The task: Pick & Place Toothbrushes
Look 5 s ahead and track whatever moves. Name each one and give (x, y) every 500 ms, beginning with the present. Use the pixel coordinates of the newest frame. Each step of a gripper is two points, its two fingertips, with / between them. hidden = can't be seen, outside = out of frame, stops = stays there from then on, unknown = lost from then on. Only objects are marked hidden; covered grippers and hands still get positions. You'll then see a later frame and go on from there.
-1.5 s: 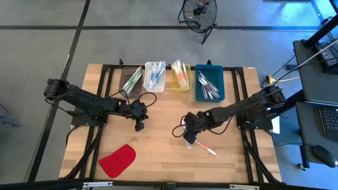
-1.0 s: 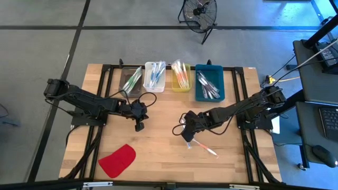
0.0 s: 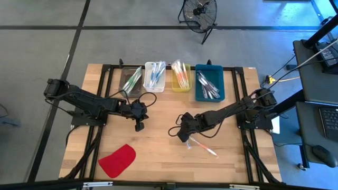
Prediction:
blue wrapped toothbrush: (186, 133) (186, 131) (186, 128) (186, 126) (184, 120) (187, 112) (195, 108) (197, 109) (190, 108) (186, 109) (182, 112)
robot's left gripper: (148, 118)/(148, 118) (148, 118)/(148, 118) (148, 118)/(148, 118) (148, 118)/(148, 118) (148, 117)/(148, 119) (150, 111)/(151, 117) (151, 111)/(152, 117) (152, 111)/(154, 117) (158, 110)/(159, 116) (166, 108)/(167, 114) (169, 106)/(169, 112)
robot's right gripper: (182, 131)/(186, 128) (183, 132)/(187, 129) (184, 126)/(186, 125) (184, 122)/(184, 122) (183, 118)/(183, 117) (185, 112)/(185, 111) (195, 104)/(196, 103) (196, 108)/(197, 107) (189, 107)/(189, 107) (185, 107)/(186, 107) (181, 111)/(181, 110)

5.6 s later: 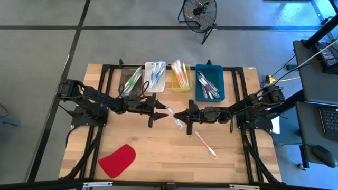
blue wrapped toothbrush: (175, 117) (171, 117) (171, 116) (169, 113) (164, 102) (157, 82) (152, 67) (155, 74) stops
robot's left gripper: (169, 109)/(169, 115) (169, 109)/(169, 115) (169, 110)/(169, 113) (169, 112)/(169, 113) (164, 99)/(164, 100) (158, 80)/(159, 81) (152, 63)/(153, 63) (158, 70)/(158, 70) (159, 72)/(159, 73) (156, 70)/(158, 72) (155, 68)/(159, 72)

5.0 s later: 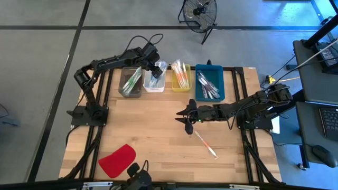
orange wrapped toothbrush: (206, 145) (206, 145) (206, 145) (206, 145) (206, 145) (206, 145) (206, 145) (205, 142) (199, 134) (190, 122) (180, 109)
robot's left gripper: (155, 68)/(159, 72) (151, 70)/(154, 74) (151, 82)/(154, 87) (154, 96)/(156, 101) (156, 107)/(157, 112) (156, 110)/(157, 115) (156, 110)/(157, 115) (156, 110)/(157, 115) (156, 110)/(156, 115) (154, 115)/(154, 120) (154, 117)/(154, 122)
robot's right gripper: (175, 119)/(176, 114) (176, 125)/(177, 122) (185, 132)/(186, 128) (199, 132)/(201, 129) (203, 138)/(206, 134) (203, 144)/(208, 138) (204, 145)/(208, 141) (206, 142)/(206, 141) (200, 137)/(201, 137) (187, 130)/(188, 129) (176, 117)/(176, 117)

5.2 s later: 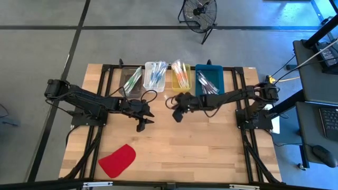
orange wrapped toothbrush: (176, 104) (177, 87) (181, 73) (183, 70) (183, 73) (183, 75) stops
robot's left gripper: (154, 117)/(154, 122) (154, 117)/(154, 122) (154, 117)/(154, 122) (154, 117)/(154, 122) (154, 117)/(154, 122) (154, 117)/(154, 122) (150, 114)/(149, 118) (143, 110)/(143, 111) (138, 110)/(138, 110) stops
robot's right gripper: (172, 109)/(172, 109) (171, 92)/(171, 92) (178, 71)/(179, 71) (182, 72)/(183, 72) (182, 75)/(183, 75) (181, 76)/(183, 75) (178, 79)/(181, 76) (179, 86)/(181, 82) (187, 94)/(188, 91) (197, 97)/(197, 95) (202, 99)/(202, 98)

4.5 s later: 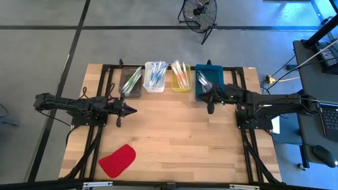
robot's left gripper: (137, 111)/(137, 111) (136, 110)/(136, 110) (135, 108)/(135, 108) stops
robot's right gripper: (197, 97)/(197, 95) (202, 99)/(202, 98) (208, 99)/(208, 98) (209, 106)/(208, 105) (208, 110)/(207, 109) (207, 110)/(207, 108) (211, 108)/(211, 107) (212, 105)/(212, 104) stops

